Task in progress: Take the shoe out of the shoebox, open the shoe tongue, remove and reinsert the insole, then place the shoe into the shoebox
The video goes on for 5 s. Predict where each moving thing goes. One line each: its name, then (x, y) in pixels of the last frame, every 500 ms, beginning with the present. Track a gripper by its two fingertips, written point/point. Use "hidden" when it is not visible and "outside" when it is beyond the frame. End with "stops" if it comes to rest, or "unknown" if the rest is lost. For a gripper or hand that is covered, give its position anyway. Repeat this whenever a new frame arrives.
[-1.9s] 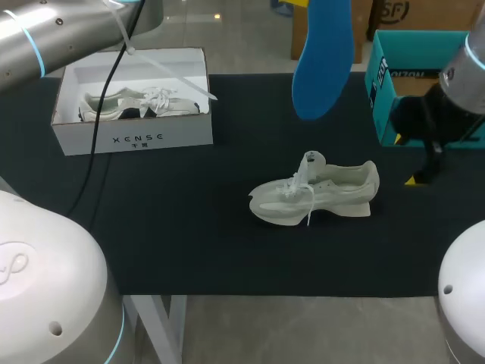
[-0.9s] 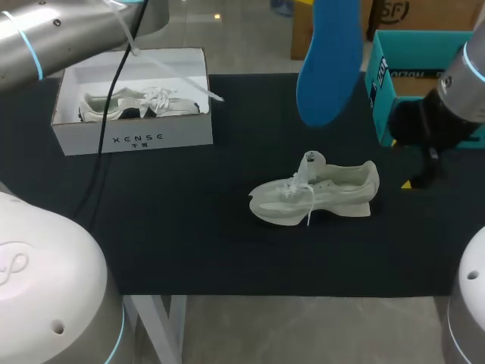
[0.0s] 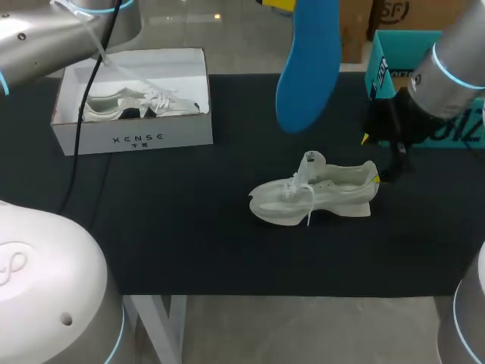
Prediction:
white sneaker: (315, 193) (315, 193) (315, 193) (315, 193) (316, 193) (327, 190) (341, 185) (352, 180) (354, 175) (356, 169) (365, 170)
robot's right gripper: (376, 182)/(367, 147) (355, 181)/(346, 150) (350, 180)/(341, 151) (344, 191)/(336, 162) (337, 184)/(334, 173) (345, 174)/(345, 173) (370, 162)/(370, 160) (372, 160)/(372, 159) (377, 165)/(377, 164) (382, 167)/(383, 166) (384, 179)/(385, 178)

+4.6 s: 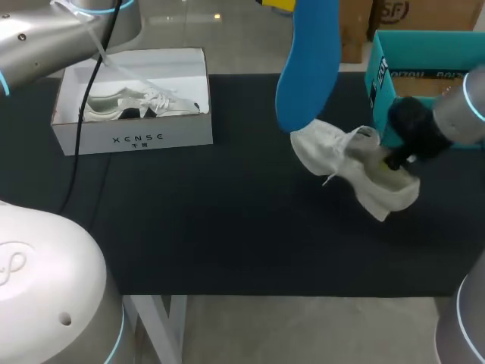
white sneaker: (357, 168) (367, 170) (374, 175) (362, 188) (355, 199) stops
robot's right gripper: (383, 167)/(384, 166) (383, 184)/(385, 184) (393, 189)/(394, 189) (380, 203)/(382, 203) (371, 210)/(374, 210) (363, 188)/(391, 189) (374, 177)/(403, 182) (385, 169)/(402, 181) (386, 155)/(386, 174) (381, 138)/(377, 165) (381, 126)/(373, 154)

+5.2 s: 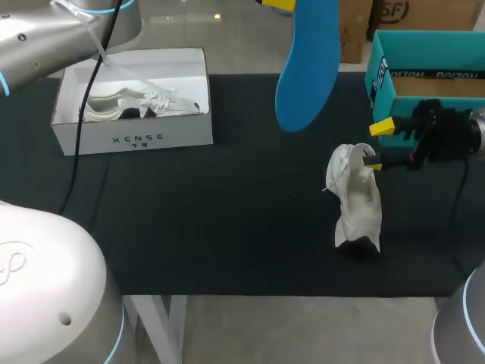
blue and black insole: (312, 53) (312, 53) (312, 53) (312, 53) (317, 58) (343, 88) (340, 129) (337, 162) (336, 164) (327, 182) (329, 201)
robot's left gripper: (294, 3)/(294, 3) (294, 3)/(294, 3) (294, 3)/(294, 3) (294, 3)/(294, 3) (294, 3)/(294, 3) (328, 66)/(328, 66) (328, 110)/(328, 110) (326, 144)/(326, 144) (323, 147)/(323, 147) (318, 173)/(317, 173) (318, 204)/(318, 204)
robot's right gripper: (371, 133)/(363, 160) (364, 125)/(357, 153) stops

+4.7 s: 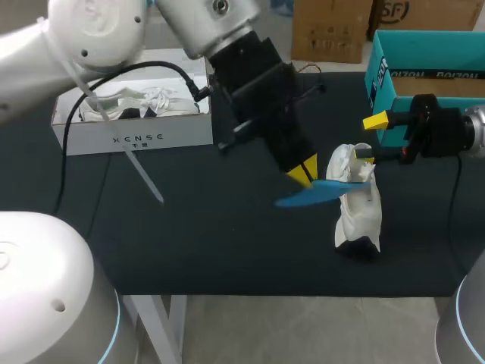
blue and black insole: (322, 193) (333, 206) (344, 183) (352, 172) (367, 160) (386, 149) (385, 163) (367, 168) (367, 167) (371, 165) (373, 166)
robot's left gripper: (310, 184)/(310, 185) (326, 205)/(326, 205) (335, 175)/(334, 175) (349, 166)/(349, 166) (358, 144)/(358, 144) (390, 141)/(390, 141) (384, 161)/(384, 161) (357, 176)/(357, 176) (363, 167)/(363, 167) (367, 172)/(367, 172) (383, 174)/(367, 173)
robot's right gripper: (364, 126)/(355, 153) (364, 126)/(355, 153) (364, 126)/(355, 153) (364, 126)/(355, 153) (364, 126)/(355, 153) (364, 126)/(355, 153) (364, 126)/(355, 153) (364, 126)/(355, 153) (363, 127)/(355, 153) (360, 137)/(358, 143) (360, 140)/(359, 141)

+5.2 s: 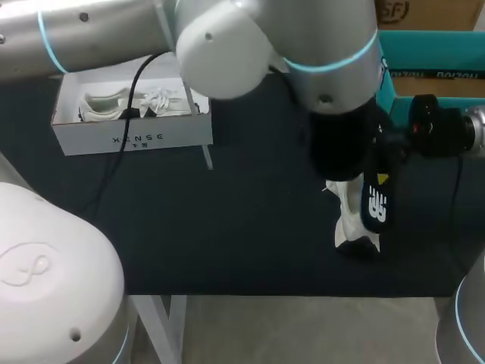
robot's left gripper: (376, 177)/(342, 174) (358, 128)/(309, 117) (375, 127)/(326, 113) (377, 126)/(328, 112) (377, 119)/(328, 107) (372, 121)/(321, 114) (363, 131)/(312, 130) (367, 127)/(316, 128) (366, 127)/(315, 128) (377, 117)/(325, 121) (360, 112)/(310, 128)

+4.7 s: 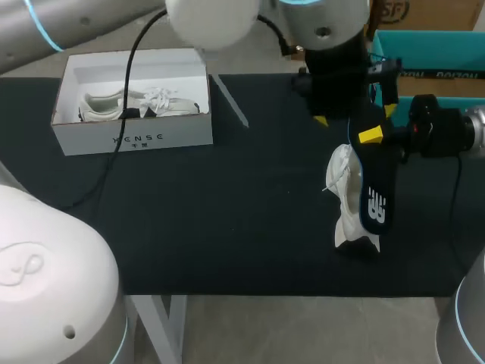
robot's left gripper: (382, 111)/(329, 120) (348, 120)/(301, 138) (319, 141)/(283, 163) (311, 149)/(295, 171) (333, 152)/(334, 175) (368, 146)/(367, 169) (377, 149)/(375, 163) (374, 153)/(372, 161) (372, 157)/(372, 158) (368, 160)/(367, 161) (363, 160)/(363, 161)
robot's right gripper: (359, 140)/(359, 141) (359, 140)/(359, 141) (359, 140)/(359, 141) (359, 140)/(359, 141) (359, 140)/(359, 141) (359, 140)/(359, 141) (359, 140)/(359, 141) (359, 140)/(359, 141) (360, 138)/(359, 142) (425, 150)/(424, 171) (459, 173)/(464, 189)

